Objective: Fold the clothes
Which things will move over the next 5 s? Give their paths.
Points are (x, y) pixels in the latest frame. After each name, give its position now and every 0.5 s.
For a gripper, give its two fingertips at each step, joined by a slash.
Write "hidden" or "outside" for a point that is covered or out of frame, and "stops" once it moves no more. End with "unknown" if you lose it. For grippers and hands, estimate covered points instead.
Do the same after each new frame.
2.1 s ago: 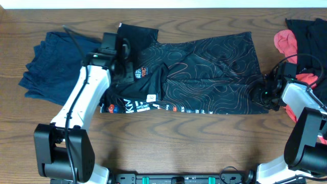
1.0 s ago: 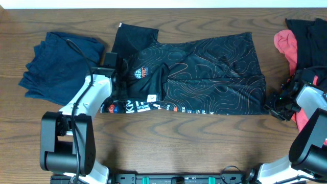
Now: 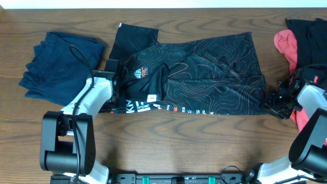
black patterned jersey: (185, 77) (185, 77) (184, 77) (183, 77) (182, 78) (184, 84) (188, 96) (188, 97) stops
robot's left gripper: (107, 108)/(120, 108) (103, 112)/(118, 111) (104, 110)/(112, 109) (101, 110)/(106, 110) (97, 108)/(97, 108) (87, 110)/(88, 110) (97, 132)/(98, 132) (90, 126)/(100, 123) (96, 98)/(113, 94) (112, 59)/(131, 57) (111, 56)/(128, 54)
robot's right gripper: (261, 106)/(269, 112) (263, 112)/(263, 112) (263, 112)/(263, 112) (263, 112)/(263, 112) (263, 112)/(263, 112) (266, 115)/(266, 115) (276, 130)/(276, 130) (283, 119)/(291, 128) (275, 105)/(284, 113) (245, 96)/(266, 106) (244, 99)/(265, 108)

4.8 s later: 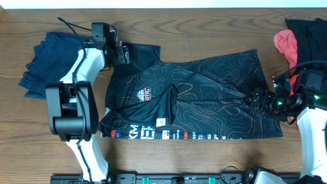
black patterned jersey: (189, 100) (189, 100) (189, 100) (189, 100) (189, 100) (190, 100) (190, 100) (190, 103) (191, 109) (192, 114) (193, 116)
robot's left gripper: (111, 58)/(128, 56) (119, 56)/(129, 55) (125, 58)/(126, 58) (126, 65)/(127, 65) (127, 65)/(127, 65) (127, 65)/(127, 65) (127, 66)/(127, 65) (126, 64)/(127, 64) (122, 78)/(122, 78) (116, 97)/(117, 97) (115, 107)/(116, 107)
robot's right gripper: (244, 98)/(265, 108) (245, 98)/(264, 108) (250, 95)/(267, 103) (256, 53)/(276, 60) (245, 45)/(262, 49) (248, 47)/(257, 49) (255, 51)/(255, 51) (257, 54)/(257, 54) (276, 65)/(276, 65) (286, 89)/(286, 89) (289, 106)/(289, 106)

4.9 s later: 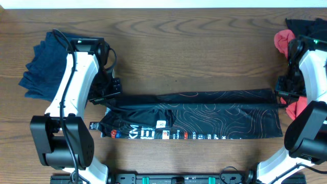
robot's left gripper: (115, 105)/(116, 105) (116, 120)/(116, 120) (110, 126)/(119, 124) (121, 110)/(128, 108) (139, 92)/(150, 90) (147, 98)/(159, 95) (151, 101)/(151, 101) (160, 103)/(161, 103) (174, 113)/(175, 113) (179, 122)/(180, 123) (170, 119)/(175, 121)
robot's right gripper: (289, 104)/(289, 104) (287, 110)/(287, 110) (284, 110)/(287, 111) (277, 106)/(282, 108) (265, 113)/(270, 115) (264, 115)/(269, 117) stops

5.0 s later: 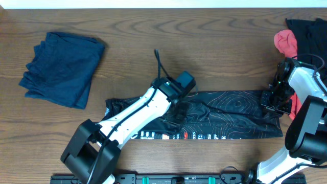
black patterned jersey: (194, 116) (194, 116) (194, 116) (192, 116) (190, 116) (189, 117) (189, 117) (188, 117) (192, 115) (197, 112) (184, 115)
robot's left gripper: (170, 119)/(175, 121) (127, 110)/(134, 109) (117, 119)/(124, 117) (120, 122)/(121, 122) (109, 115)/(110, 115) (106, 121)/(111, 120) (103, 116)/(111, 113) (103, 116)/(112, 113) (106, 115)/(115, 111) stops
robot's right gripper: (264, 116)/(269, 118) (264, 116)/(269, 118) (263, 115)/(269, 118) (263, 115)/(269, 118) (263, 115)/(269, 118) (263, 115)/(270, 118) (264, 108)/(281, 113) (258, 116)/(270, 120) (267, 116)/(267, 116) (277, 99)/(277, 99) (230, 98)/(231, 98)

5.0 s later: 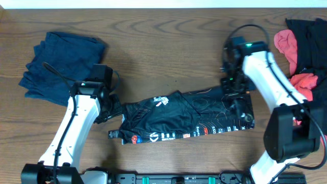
robot's right gripper: (230, 98)/(231, 98) (210, 107)/(214, 105) (219, 103)/(227, 101) (215, 108)/(225, 108) (217, 106)/(219, 106) (211, 95)/(211, 95) (196, 96)/(201, 95) (209, 106)/(215, 104) (210, 116)/(221, 113) (216, 123)/(216, 123) (203, 130)/(203, 130)

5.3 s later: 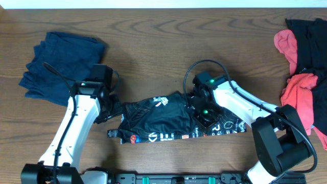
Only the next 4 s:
black patterned jersey: (181, 116) (181, 116) (181, 116) (181, 116) (180, 116) (174, 114) (163, 111) (166, 112) (173, 115)
robot's left gripper: (106, 115)/(117, 111) (103, 116)/(120, 110) (111, 115)/(130, 109) (121, 123)/(138, 119) (135, 126)/(135, 126) (115, 109)/(115, 109) (110, 94)/(111, 94) (138, 96)/(139, 96) (175, 102)/(175, 102)
robot's right gripper: (201, 130)/(203, 129) (200, 113)/(206, 109) (203, 110)/(225, 101) (205, 110)/(227, 102) (206, 109)/(229, 102) (222, 97)/(222, 97) (215, 107)/(215, 107) (210, 109)/(210, 109) (210, 110)/(210, 110)

